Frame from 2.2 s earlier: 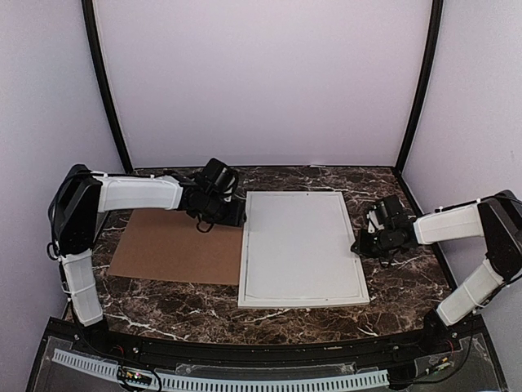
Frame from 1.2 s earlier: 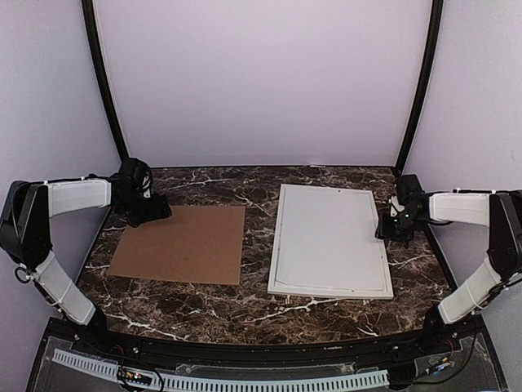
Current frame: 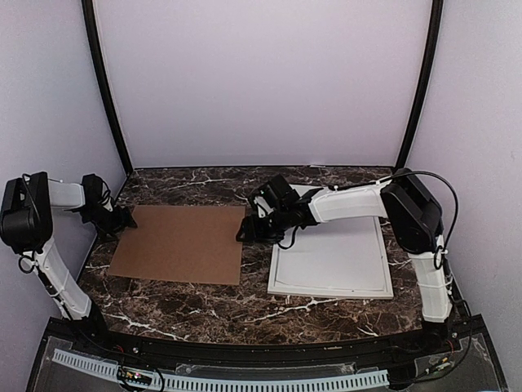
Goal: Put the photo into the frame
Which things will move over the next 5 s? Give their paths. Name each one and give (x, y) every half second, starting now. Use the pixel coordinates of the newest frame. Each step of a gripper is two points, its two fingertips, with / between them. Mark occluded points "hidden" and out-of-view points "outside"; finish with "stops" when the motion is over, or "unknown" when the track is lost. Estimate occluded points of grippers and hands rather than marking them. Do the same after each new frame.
brown backing board: (182, 243) (182, 243) (198, 244) (201, 245) (201, 245) (201, 245) (200, 245) (197, 245) (196, 245) (197, 245) (204, 244)
robot's left gripper: (116, 238)/(136, 226) (121, 238)/(137, 226) (135, 240)/(146, 227) (134, 239)/(146, 226) (134, 241)/(149, 229) (135, 243)/(151, 233) (137, 243)/(152, 234) (145, 236)/(156, 227) (129, 234)/(146, 226) (131, 245)/(148, 237) (138, 242)/(150, 233)
robot's right gripper: (237, 239)/(254, 240) (233, 242)/(248, 245) (232, 242)/(248, 246) (241, 241)/(257, 243) (255, 239)/(272, 241) (250, 245)/(268, 245) (247, 246)/(265, 246) (243, 246)/(261, 247) (243, 246)/(260, 247) (242, 245)/(260, 247) (247, 242)/(265, 247)

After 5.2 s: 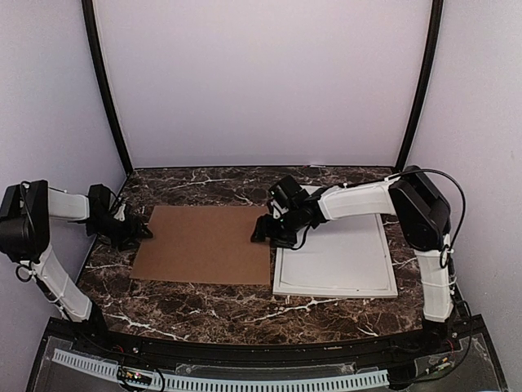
white picture frame: (334, 239) (342, 238) stops
brown backing board: (206, 243) (215, 245) (219, 246) (219, 245) (211, 245) (207, 245) (208, 245) (211, 245) (216, 245) (219, 241) (218, 229)
robot's left gripper: (140, 245)/(153, 236) (148, 252)/(160, 242) (148, 253)/(163, 240) (151, 251)/(165, 240) (159, 246)/(170, 235) (153, 232)/(167, 220) (136, 243)/(157, 236) (144, 247)/(162, 239) (152, 248)/(166, 240) (152, 238)/(165, 229) (151, 214)/(162, 205)
robot's right gripper: (252, 241)/(270, 246) (263, 237)/(281, 243) (266, 237)/(286, 241) (266, 238)/(284, 242) (262, 236)/(278, 240) (257, 236)/(273, 241) (257, 238)/(276, 241) (257, 239)/(276, 241) (264, 238)/(282, 241) stops

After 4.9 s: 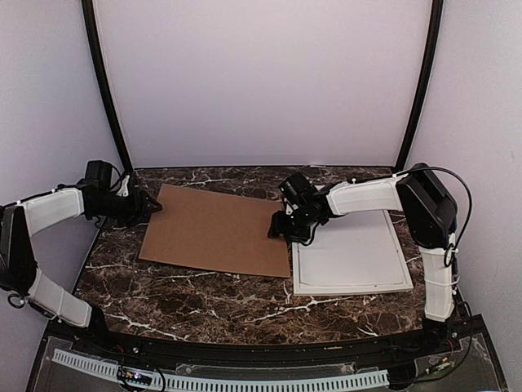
brown backing board: (219, 231) (214, 215) (206, 195) (203, 194) (200, 193) (198, 192) (200, 191) (200, 196) (197, 197) (203, 194) (215, 186)
robot's left gripper: (151, 218)/(163, 208) (151, 185)/(159, 176) (159, 146)/(163, 137) (173, 127)/(177, 117) (172, 127)/(179, 121) (170, 129)/(177, 124) (174, 128)/(180, 122) (172, 148)/(180, 141) (169, 147)/(172, 145) (167, 141)/(168, 140) (170, 133)/(170, 133)
robot's right gripper: (268, 237)/(285, 241) (263, 233)/(279, 238) (246, 233)/(259, 239) (230, 248)/(242, 254) (230, 248)/(242, 254) (230, 248)/(242, 254) (231, 249)/(242, 254) (231, 251)/(243, 257) (232, 251)/(243, 257) (244, 211)/(258, 211) (271, 169)/(288, 160)

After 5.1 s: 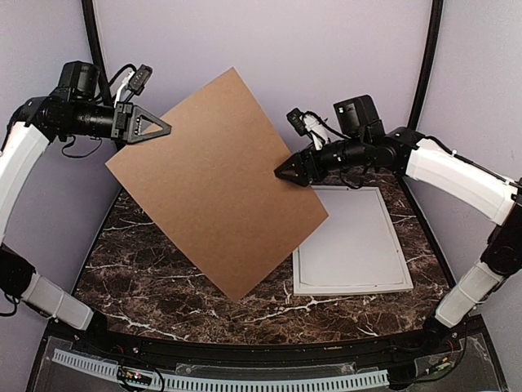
white picture frame: (346, 238) (346, 238) (346, 238) (346, 238) (346, 238) (346, 238) (346, 238) (345, 238) (330, 240) (298, 245) (285, 247)
brown backing board: (218, 184) (228, 186) (236, 195) (301, 196) (338, 184) (370, 172) (372, 172) (371, 174) (368, 177) (356, 189) (328, 210)
robot's left gripper: (169, 129)/(169, 129) (172, 130)/(172, 130) (179, 140)/(178, 139) (181, 134)/(189, 128) (209, 177)/(228, 171) (268, 219)/(289, 222) (282, 226)/(302, 231) (282, 230)/(297, 234) (273, 232)/(285, 236) (225, 239)/(238, 242) (216, 212)/(239, 214)
robot's right gripper: (276, 173)/(292, 162) (287, 173)/(292, 164) (289, 177)/(289, 176) (331, 178)/(331, 178) (391, 167)/(391, 168) (408, 158)/(409, 159) (409, 160)/(410, 160) (409, 161)/(409, 161) (409, 162)/(409, 163) (393, 173)/(394, 173) (362, 193)/(362, 193)

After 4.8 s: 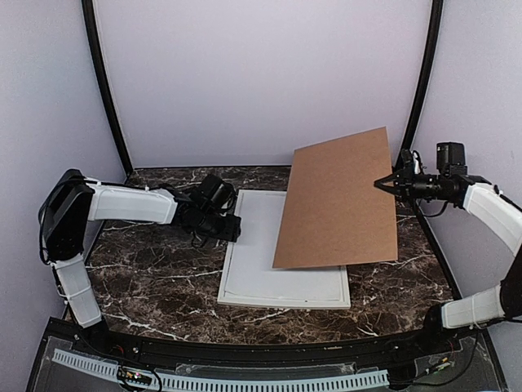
brown backing board: (339, 203) (304, 223) (291, 228) (288, 232) (286, 236) (284, 238) (281, 240) (282, 244) stops
robot's left gripper: (218, 228)/(239, 232) (198, 196)/(222, 196) (197, 201)/(220, 201) (197, 201)/(221, 201) (197, 201)/(221, 202) (199, 210)/(222, 212) (202, 217)/(225, 218) (203, 222)/(226, 223) (204, 225)/(226, 226) (206, 225)/(228, 226) (208, 228)/(230, 229)
robot's right gripper: (375, 184)/(375, 184) (342, 201)/(342, 202) (327, 207)/(327, 208) (323, 212)/(323, 213) (322, 217)/(322, 218) (319, 221)/(319, 221) (316, 223)/(318, 226) (314, 228)/(321, 237) (315, 229)/(326, 238) (315, 232)/(328, 240) (312, 232)/(327, 239)

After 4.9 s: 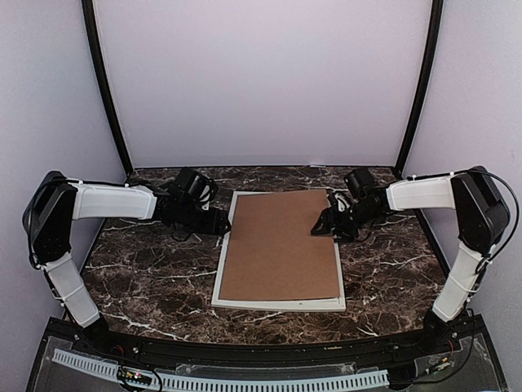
robot's left gripper: (208, 227)/(230, 228) (209, 229)/(231, 230) (209, 229)/(231, 230) (210, 226)/(231, 228) (209, 225)/(230, 227) (206, 224)/(228, 226) (209, 225)/(232, 227) (210, 236)/(234, 238) (209, 236)/(233, 239) (216, 235)/(239, 237) (217, 235)/(240, 238)
robot's right gripper: (312, 233)/(326, 239) (315, 232)/(332, 237) (319, 228)/(337, 232) (326, 228)/(340, 230) (332, 237)/(341, 238) (332, 241)/(338, 242) (338, 243)/(342, 243) stops

